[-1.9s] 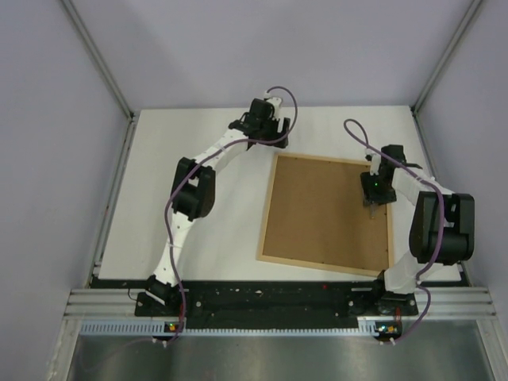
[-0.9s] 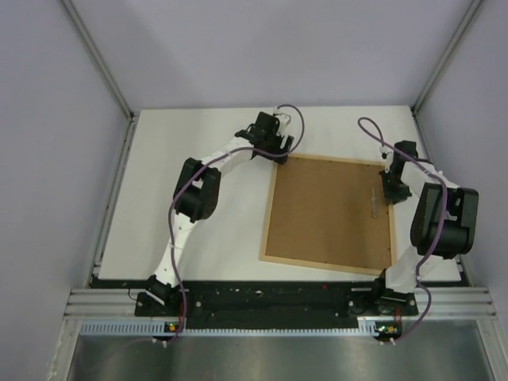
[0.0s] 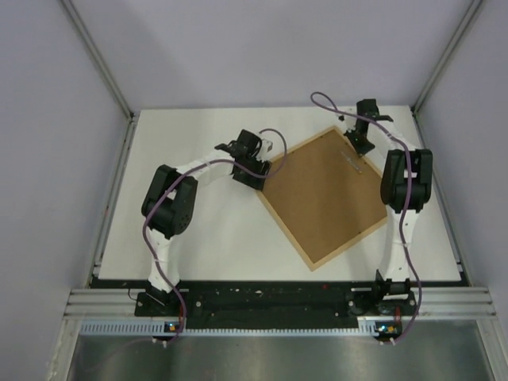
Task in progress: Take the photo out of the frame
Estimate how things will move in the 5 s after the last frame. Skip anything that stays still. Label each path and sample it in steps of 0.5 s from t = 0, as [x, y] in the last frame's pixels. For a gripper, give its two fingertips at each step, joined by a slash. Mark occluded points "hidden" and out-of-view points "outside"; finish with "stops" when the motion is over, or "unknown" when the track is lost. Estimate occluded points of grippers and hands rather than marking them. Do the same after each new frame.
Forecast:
wooden picture frame: [324, 197] [311, 189] [310, 189] [310, 189] [322, 194] [330, 196] stops
small clear screwdriver: [351, 163] [329, 151] [328, 151] [328, 151] [332, 152] [329, 161] [323, 175] [317, 186] [311, 197] stops
robot's left gripper: [249, 184]/[262, 190] [242, 186]/[256, 193] [221, 150]/[238, 154] [226, 158]/[241, 161] [230, 187]/[244, 190] [243, 207]/[256, 213] [253, 156]/[270, 163] [283, 170]/[292, 177] [295, 177]/[301, 183] [300, 186]/[305, 191] [302, 186]/[305, 189]
robot's right gripper: [360, 155]/[361, 155] [327, 144]/[332, 140] [325, 141]/[332, 134] [327, 155]/[332, 148] [328, 151]/[333, 145] [332, 156]/[332, 156] [324, 175]/[324, 175] [311, 193]/[311, 193] stops

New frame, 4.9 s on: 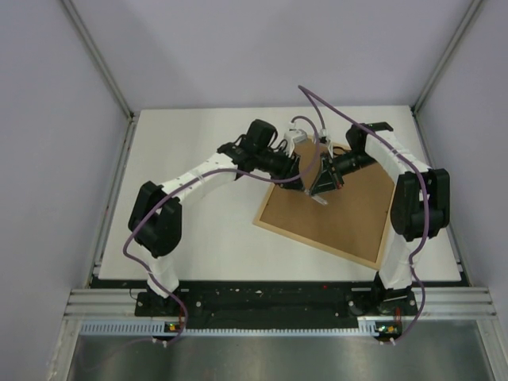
small clear screwdriver: [311, 195] [310, 192] [307, 187] [305, 182] [303, 177] [302, 176] [302, 176] [302, 176] [302, 175] stops
robot's left gripper: [302, 186]/[305, 189] [304, 186]/[304, 186] [300, 178]/[300, 178] [301, 177]/[301, 177] [302, 176]/[302, 176] [300, 175]/[300, 175] [300, 175]/[300, 175] [300, 174]/[300, 174] [301, 174]/[301, 174] [298, 169]/[298, 169] [294, 169]/[294, 169]
robot's right gripper: [309, 194]/[309, 194] [310, 193]/[309, 189] [318, 195]/[323, 180] [307, 186]/[313, 172] [300, 186]/[303, 176] [303, 192]/[305, 182] [303, 189]/[304, 187] [304, 190]/[305, 188] [305, 192]/[306, 189] [302, 187]/[303, 185] [300, 183]/[302, 178]

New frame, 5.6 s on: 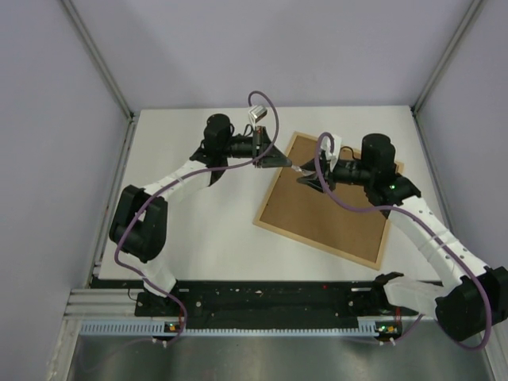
small clear screwdriver: [298, 169] [298, 171] [298, 170] [298, 169] [298, 168] [298, 168] [298, 170] [298, 171] [296, 174] [299, 190] [298, 203]
robot's left gripper: [292, 163]/[292, 163] [295, 165]/[295, 165] [296, 164]/[296, 164] [293, 159]/[293, 159] [293, 162]/[293, 161] [293, 162]/[293, 162] [293, 165]/[293, 165] [292, 166]/[293, 166] [246, 151]/[258, 146] [238, 167]/[253, 165] [247, 184]/[259, 184]
robot's right gripper: [296, 179]/[299, 169] [291, 181]/[294, 171] [291, 181]/[294, 171] [293, 186]/[296, 175] [292, 185]/[293, 179] [295, 179]/[296, 177] [296, 182]/[297, 180] [296, 184]/[297, 182] [301, 187]/[302, 185] [303, 209]/[304, 207] [298, 218]/[299, 217]

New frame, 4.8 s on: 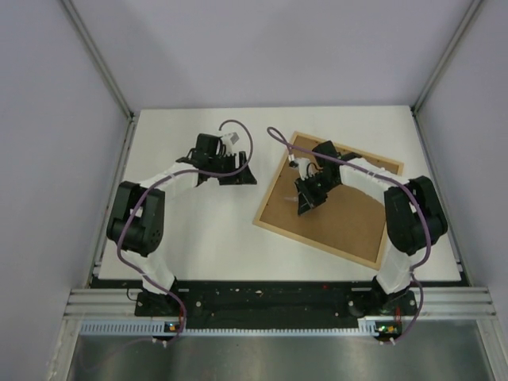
small clear screwdriver: [300, 201] [295, 207] [285, 207] stops
robot's left gripper: [242, 183]/[256, 182] [252, 190]/[259, 190] [255, 194]/[260, 194] [259, 197]/[263, 197] [261, 198]/[265, 198] stops
robot's right gripper: [299, 214]/[300, 213] [292, 220]/[293, 220] [285, 222]/[287, 222] stops

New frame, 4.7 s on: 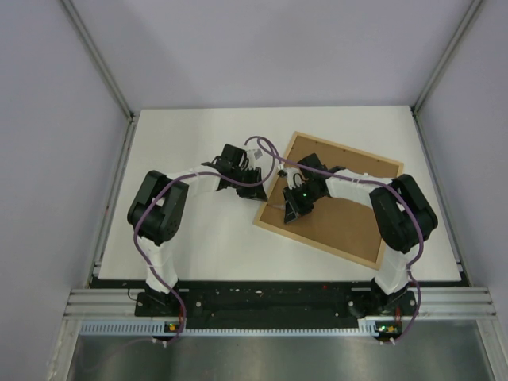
small clear screwdriver: [284, 207] [284, 207] [284, 207] [284, 207] [284, 207] [284, 207] [287, 205] [300, 198] [314, 194] [329, 190] [337, 188]
robot's left gripper: [264, 199]/[268, 199] [264, 200]/[268, 200] [265, 200]/[268, 200] [265, 200]/[268, 200] [265, 200]/[268, 200] [265, 200]/[268, 200] [265, 200]/[269, 200] [265, 195]/[276, 197] [266, 199]/[276, 203] [267, 201]/[277, 206] [264, 203]/[273, 208]
robot's right gripper: [286, 222]/[287, 221] [286, 221]/[287, 220] [286, 221]/[287, 220] [285, 221]/[287, 220] [285, 221]/[286, 220] [284, 221]/[285, 221] [287, 220]/[288, 219] [310, 207]/[312, 205] [335, 199]/[337, 198] stops

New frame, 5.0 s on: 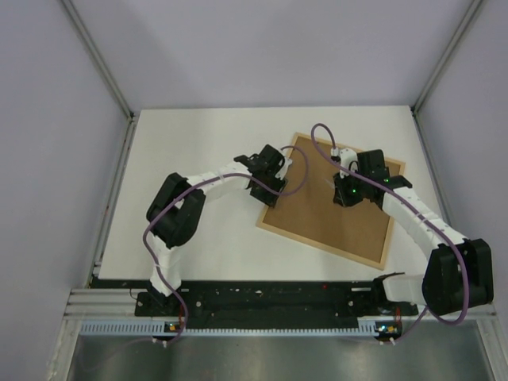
small clear screwdriver: [337, 188] [337, 188] [337, 188] [333, 193] [334, 202] [334, 203] [334, 203] [334, 203] [333, 201] [323, 191] [316, 186]
robot's left gripper: [265, 202]/[274, 207] [264, 202]/[272, 207] [266, 203]/[271, 205] [266, 202]/[271, 204] [267, 203]/[271, 205] [267, 204]/[271, 206] [267, 203]/[271, 205] [266, 204]/[270, 205] [272, 188]/[275, 189] [273, 185]/[279, 187] [272, 183]/[280, 186]
robot's right gripper: [335, 200]/[337, 199] [335, 200]/[336, 199] [334, 200]/[336, 199] [333, 206]/[334, 205] [332, 213]/[334, 213] [332, 214]/[334, 214] [331, 215]/[333, 214] [331, 215]/[332, 214] [330, 215]/[332, 214] [322, 199]/[324, 199] [315, 198]/[316, 197]

